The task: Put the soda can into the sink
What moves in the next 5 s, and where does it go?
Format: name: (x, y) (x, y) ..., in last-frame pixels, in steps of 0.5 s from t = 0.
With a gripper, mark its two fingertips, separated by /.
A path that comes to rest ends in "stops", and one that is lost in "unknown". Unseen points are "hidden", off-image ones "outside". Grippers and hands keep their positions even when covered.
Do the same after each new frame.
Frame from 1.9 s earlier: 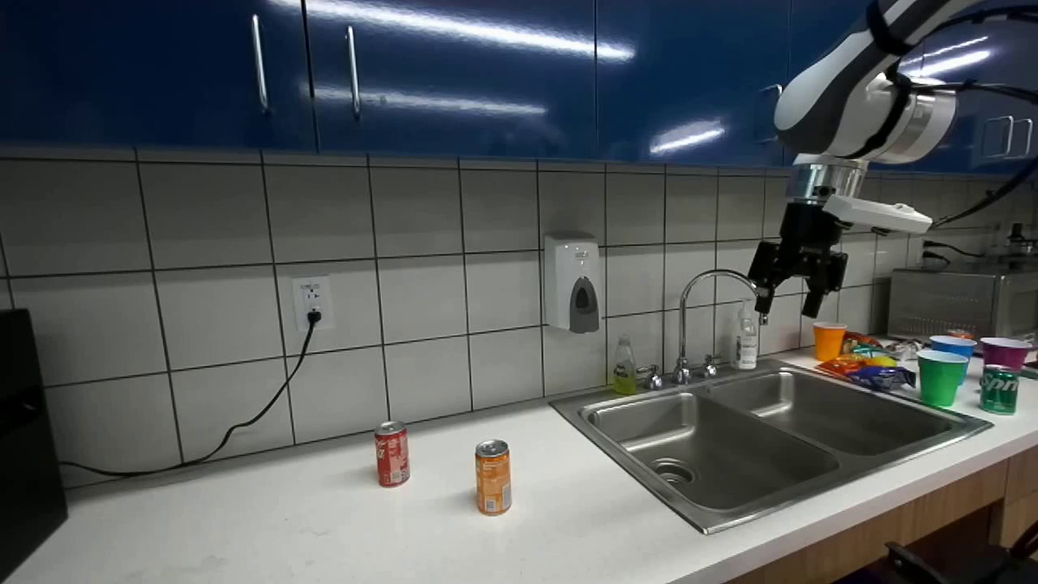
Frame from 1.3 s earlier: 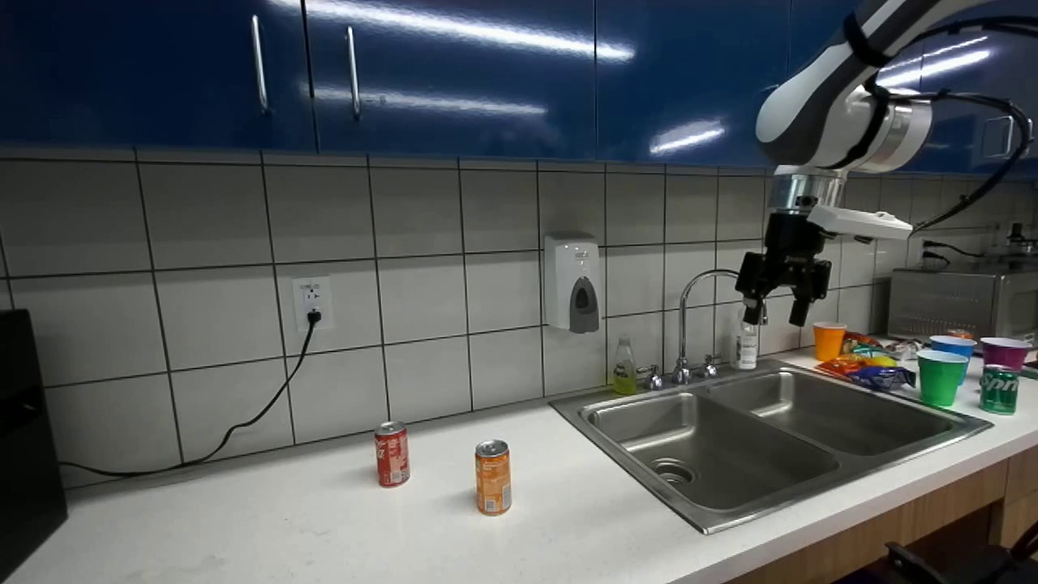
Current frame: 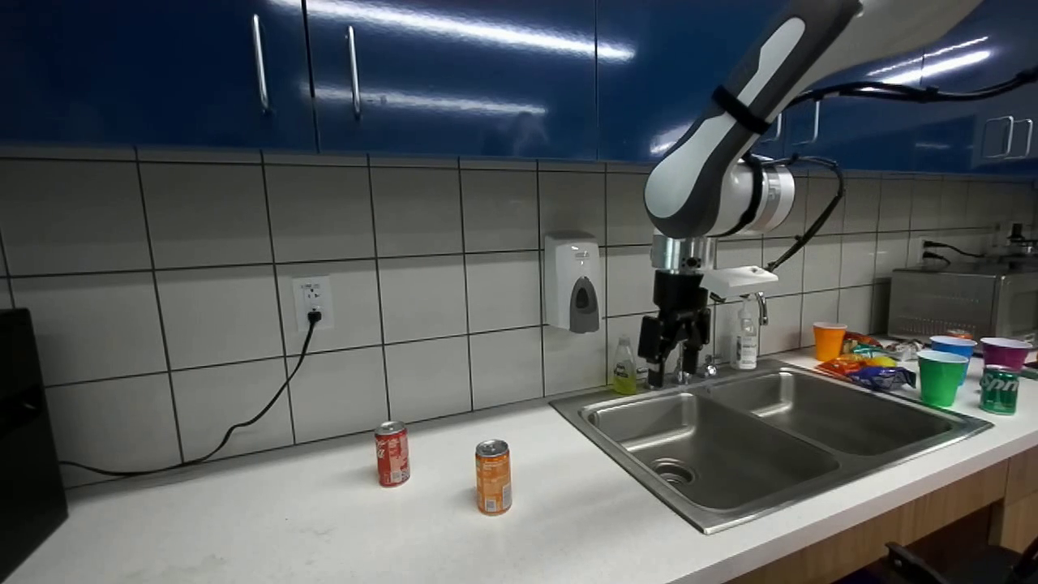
gripper: (687, 371)/(659, 385) (644, 381)/(616, 396) (612, 390)/(585, 407) (578, 404)/(550, 422) (547, 427)/(517, 449) (532, 440)/(502, 464) (524, 446)/(494, 469) (518, 447)/(487, 469) (515, 447)/(485, 470) (508, 447)/(478, 470) (506, 447)/(476, 469)

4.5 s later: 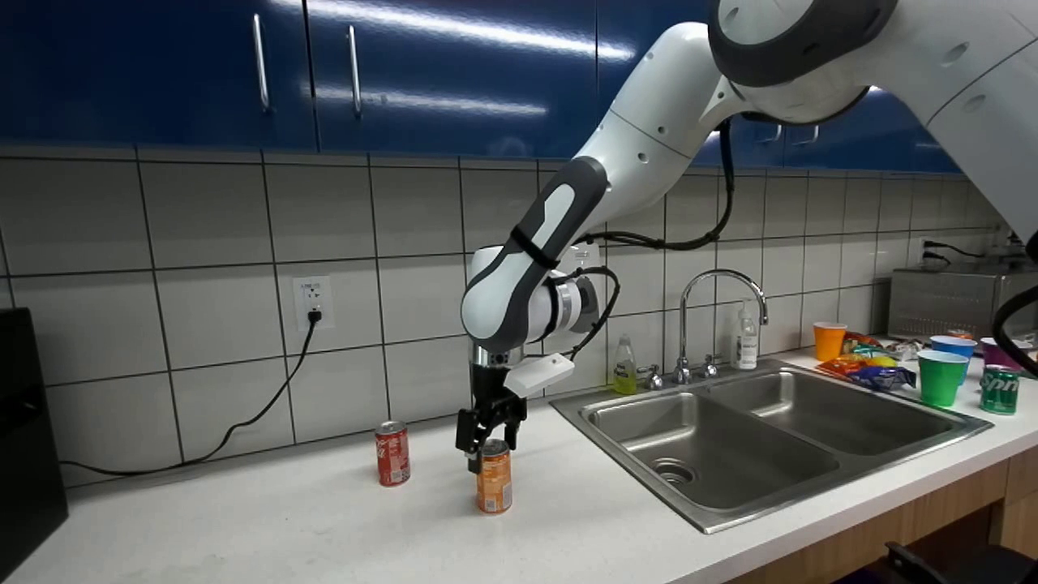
orange soda can: (493, 477) (493, 477) (493, 477) (493, 477) (498, 474) (503, 461) (509, 448) (529, 437) (559, 428) (588, 419) (627, 410)
gripper: (508, 447)/(478, 470) (506, 447)/(476, 469) (505, 450)/(475, 472) (502, 458)/(482, 473) (506, 456)/(485, 471) (510, 448)/(489, 463) (512, 434)/(492, 447) (534, 419)/(513, 433) (564, 408)/(543, 421) (596, 403)/(575, 415) (634, 393)/(612, 404)

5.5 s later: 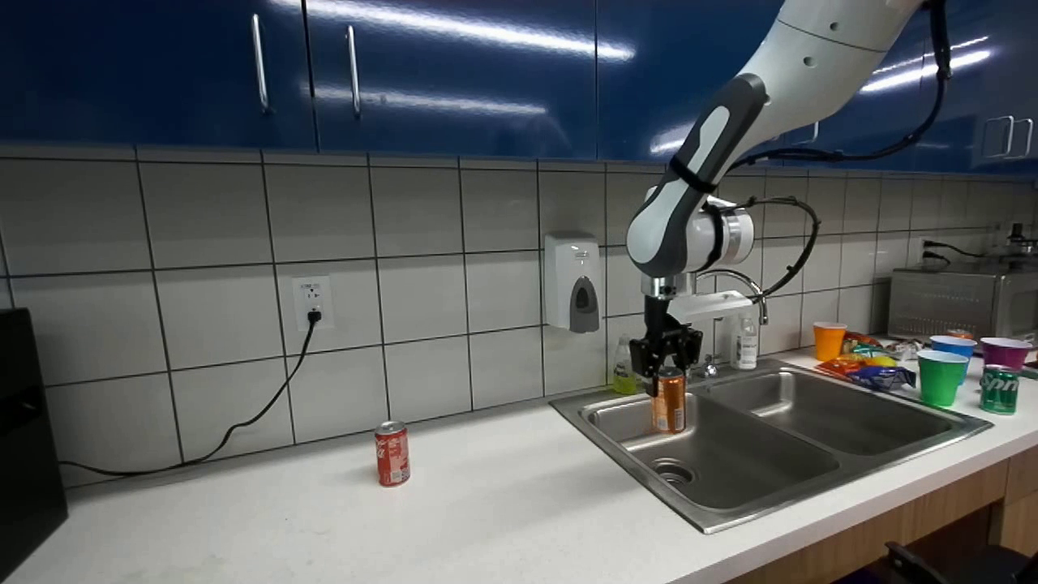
orange soda can: (670, 401) (697, 398) (704, 407) (707, 423) (711, 442) (715, 458) (716, 470) (716, 480) (714, 488) (714, 493) (715, 498)
gripper: (677, 387)/(653, 395) (709, 385)/(683, 390) (716, 395)/(689, 400) (719, 413)/(692, 418) (724, 431)/(697, 436) (725, 445)/(699, 450) (727, 457)/(701, 462) (727, 467)/(701, 473) (725, 476)/(699, 481) (724, 481)/(698, 487) (727, 489)/(700, 495)

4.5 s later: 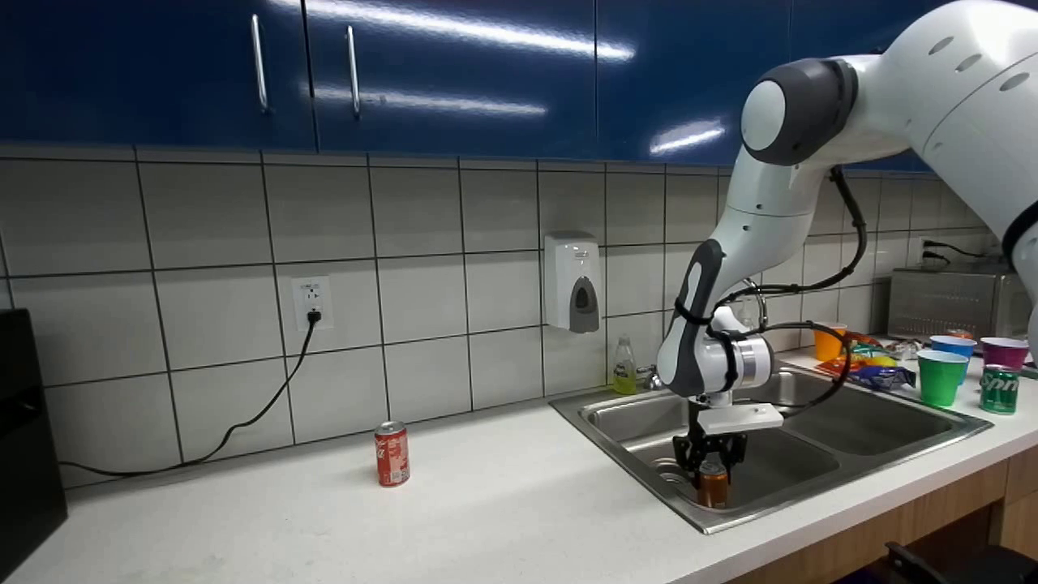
gripper: (724, 481)/(698, 487) (726, 489)/(700, 494) (728, 488)/(698, 494) (733, 482)/(694, 490) (730, 468)/(690, 476) (725, 449)/(686, 456) (732, 432)/(692, 438) (749, 422)/(706, 427) (767, 411)/(722, 415) (784, 394)/(738, 398) (787, 392)/(741, 397)

